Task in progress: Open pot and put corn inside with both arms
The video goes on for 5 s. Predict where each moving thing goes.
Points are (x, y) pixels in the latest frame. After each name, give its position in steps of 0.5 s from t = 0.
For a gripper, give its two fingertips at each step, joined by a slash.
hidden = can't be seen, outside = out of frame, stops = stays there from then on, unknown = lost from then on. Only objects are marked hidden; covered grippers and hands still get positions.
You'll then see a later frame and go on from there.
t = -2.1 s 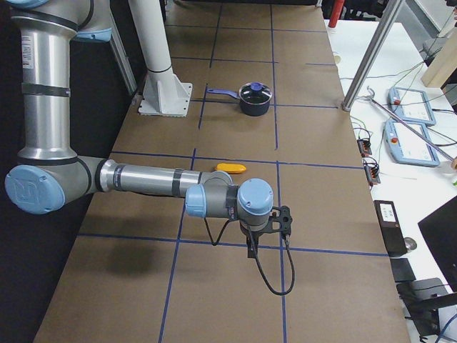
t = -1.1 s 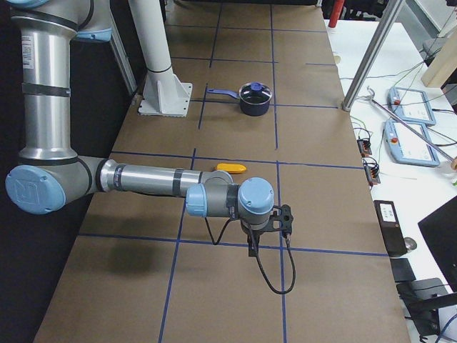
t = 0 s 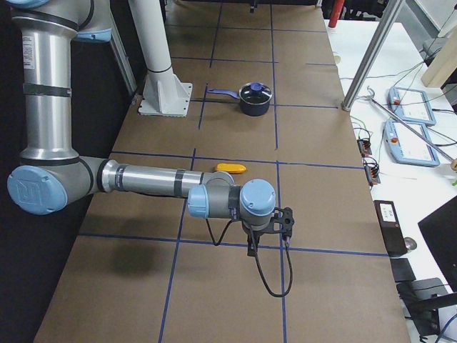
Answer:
glass lid with blue knob: (255, 91) (255, 91) (255, 91) (255, 91) (255, 91) (255, 91) (255, 91) (255, 89) (254, 84) (253, 78) (252, 73)
robot's left gripper: (256, 6)/(253, 11) (249, 29)/(246, 35) (253, 46)/(251, 54) (256, 67)/(254, 77) (256, 76)/(255, 87) (256, 82)/(255, 93) (256, 84)/(256, 95) (256, 84)/(256, 94) (256, 82)/(256, 89) (252, 68)/(252, 75) (252, 59)/(251, 65)
robot's right gripper: (255, 223)/(253, 249) (257, 220)/(255, 246) (260, 215)/(259, 241) (263, 214)/(263, 239) (262, 214)/(263, 240) (263, 213)/(263, 238) (263, 213)/(264, 238) (264, 213)/(265, 238) (264, 212)/(265, 237) (264, 207)/(265, 231) (264, 185)/(264, 208)

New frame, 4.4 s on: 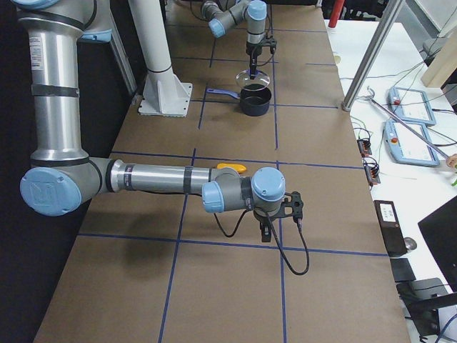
glass lid with blue knob: (253, 79) (252, 73) (252, 68) (252, 68) (252, 71) stops
robot's left gripper: (252, 69)/(252, 76) (252, 60)/(251, 66) (252, 57)/(250, 64) (252, 64)/(251, 70) (253, 68)/(252, 74) (253, 68)/(251, 74) (253, 66)/(251, 74) (255, 62)/(253, 70) (257, 55)/(256, 63) (259, 52)/(258, 60) (259, 48)/(259, 55)
robot's right gripper: (264, 208)/(265, 233) (264, 189)/(265, 212) (260, 162)/(259, 183) (255, 147)/(252, 166) (252, 146)/(249, 164) (251, 146)/(248, 164) (250, 148)/(247, 166) (245, 153)/(243, 170) (235, 158)/(233, 174) (227, 163)/(225, 178) (227, 166)/(226, 173)

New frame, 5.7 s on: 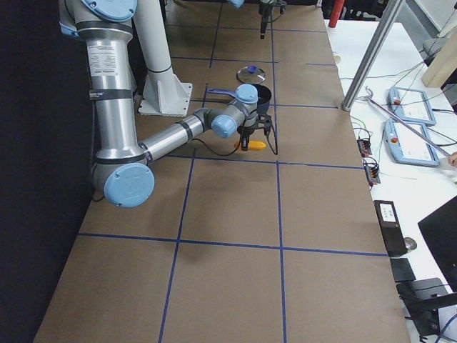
yellow corn cob: (250, 145) (251, 125) (252, 105) (253, 91) (252, 97) (252, 101) stops
robot's left gripper: (264, 33)/(263, 40) (269, 16)/(266, 24) (272, 5)/(267, 13) (272, 1)/(267, 8) outside/(267, 6) outside/(267, 4) outside outside outside stops
robot's right gripper: (245, 144)/(245, 151) (253, 106)/(252, 112) (249, 90)/(248, 95) (249, 90)/(248, 95) (250, 91)/(248, 96) (252, 83)/(249, 95) (260, 79)/(256, 92) (268, 92)/(267, 107) (276, 116)/(277, 133) (276, 152)/(280, 171) (270, 196)/(275, 219)

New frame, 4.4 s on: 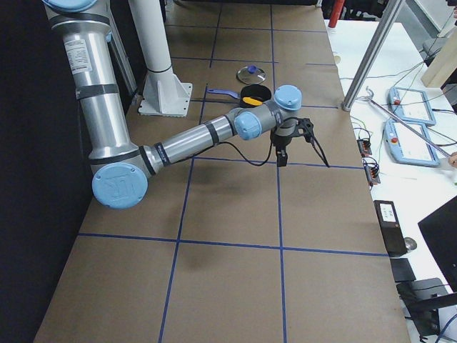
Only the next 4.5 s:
robot's right gripper: (276, 146)/(280, 165) (272, 190)/(277, 212) (266, 208)/(269, 233) (258, 218)/(259, 244) (260, 222)/(262, 248) stops

